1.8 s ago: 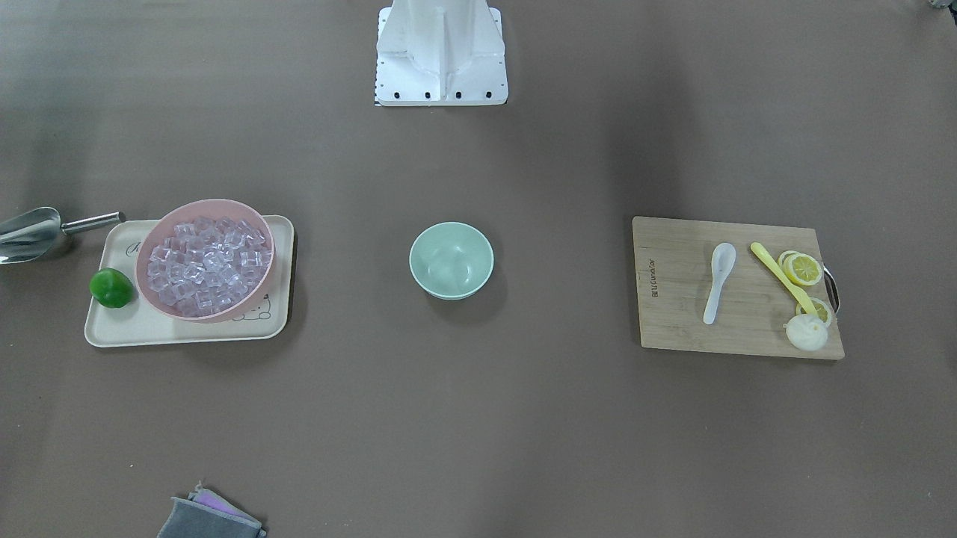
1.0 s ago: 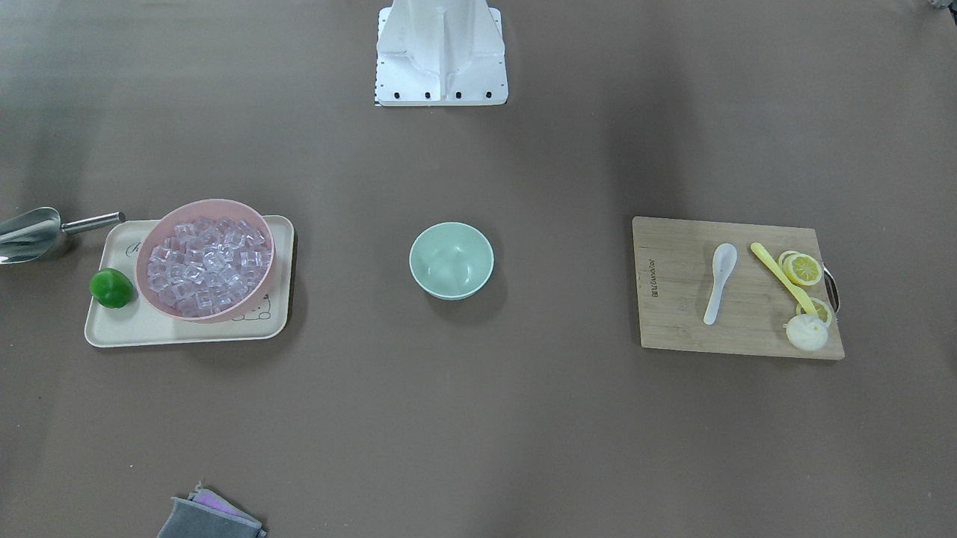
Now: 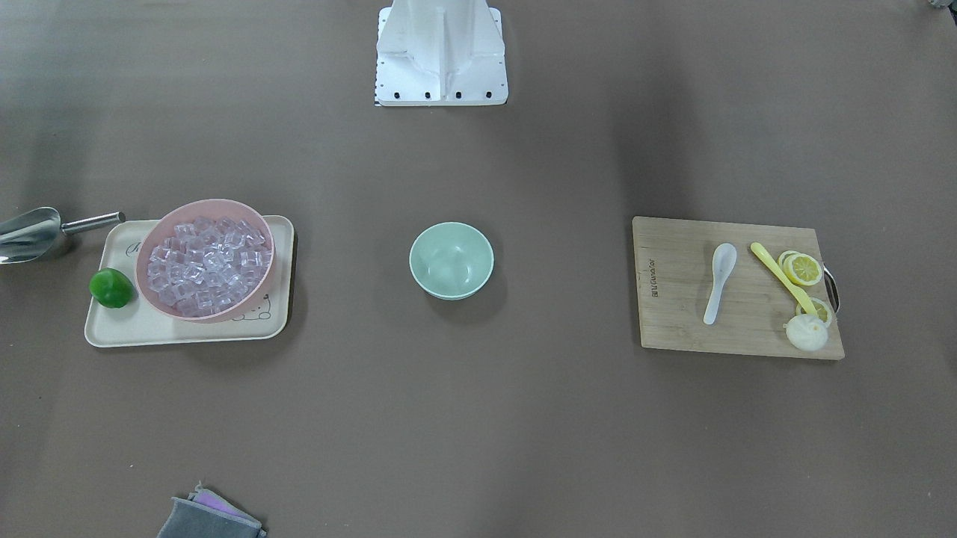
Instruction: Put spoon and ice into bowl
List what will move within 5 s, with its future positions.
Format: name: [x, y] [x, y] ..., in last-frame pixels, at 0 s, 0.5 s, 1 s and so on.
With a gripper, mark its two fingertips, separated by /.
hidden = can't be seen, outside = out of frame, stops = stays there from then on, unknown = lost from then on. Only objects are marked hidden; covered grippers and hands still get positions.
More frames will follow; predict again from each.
clear ice cube: [212, 263] [212, 263] [212, 263] [212, 263] [212, 263] [212, 263] [212, 263] [212, 263] [213, 262] [221, 254] [245, 245]
robot's left gripper: outside outside outside outside outside outside outside outside outside outside outside/[898, 219]
robot's right gripper: outside outside outside [156, 229]/[98, 240] [237, 244]/[188, 255] [232, 259]/[186, 270] [232, 263]/[190, 274] [229, 263]/[195, 272] [224, 264]/[206, 268] [230, 257]/[214, 262] [254, 248]/[237, 253]

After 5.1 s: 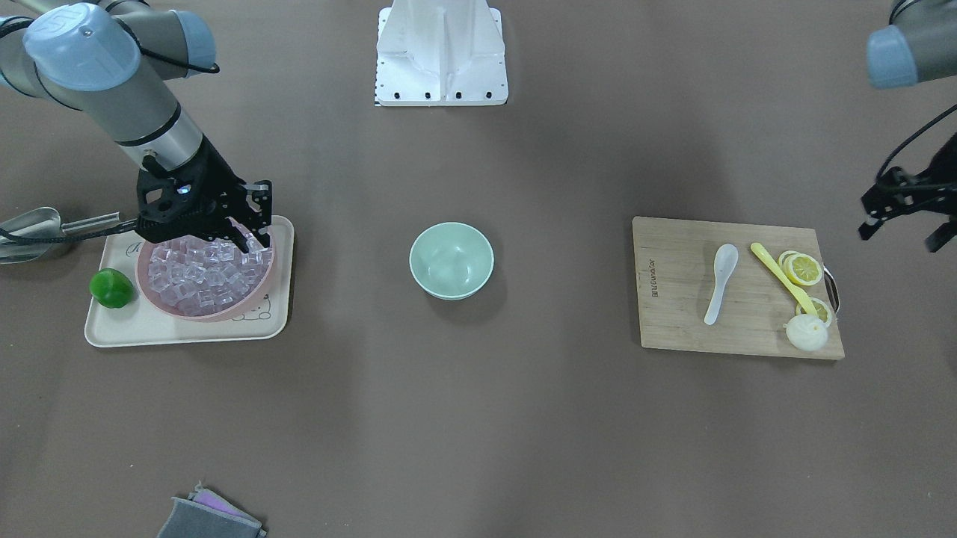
white spoon: [722, 279] [722, 279] [722, 279] [722, 279] [721, 279] [695, 281] [668, 283] [627, 279] [533, 259] [488, 272] [447, 282]
clear ice cube: [254, 244] [317, 240] [380, 237] [405, 238] [417, 242] [423, 251] [429, 260] [439, 267] [461, 265] stops
robot's left gripper: [932, 246]/[869, 235] [806, 296]/[751, 281] [759, 303]/[715, 289] [735, 302]/[704, 290] [725, 300]/[701, 290] [713, 298]/[705, 294] [699, 302]/[690, 298] [629, 295]/[621, 292] [530, 267]/[521, 265] [470, 255]/[462, 253] [469, 268]/[430, 259]
robot's right gripper: [266, 247]/[249, 252] [339, 238]/[322, 242] [398, 239]/[382, 242] [417, 244]/[400, 246] [428, 249]/[412, 252] [435, 250]/[419, 253] [451, 259]/[435, 262] [458, 251]/[420, 257] [372, 236]/[316, 249] [260, 230]/[201, 244] [221, 228]/[161, 242]

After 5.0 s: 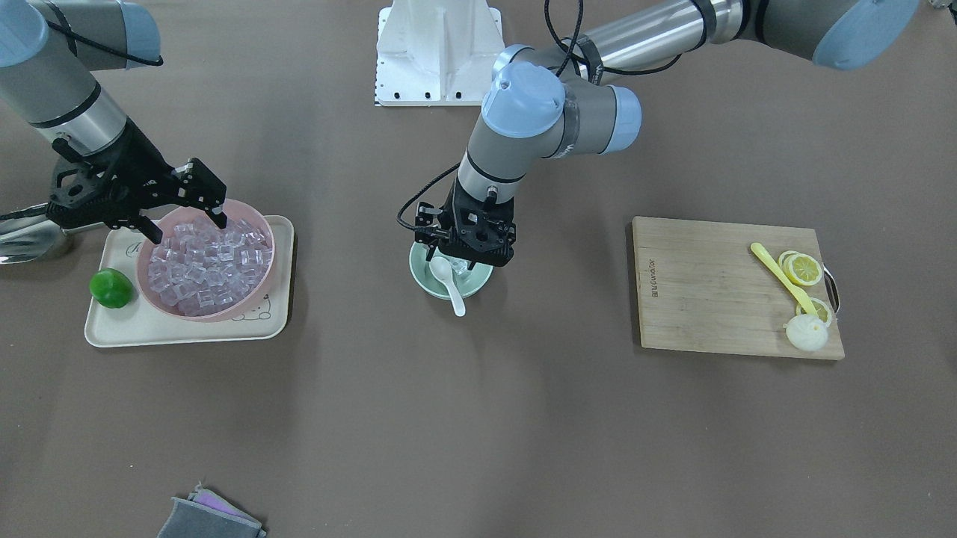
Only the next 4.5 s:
robot's left gripper: [466, 268]/[432, 260] [548, 285]/[491, 273] [728, 260]/[665, 241] [928, 210]/[860, 191] outside/[945, 157] outside outside stops
robot's right gripper: [224, 228]/[164, 241] [192, 233]/[129, 246] [78, 246]/[10, 264] outside outside outside stops

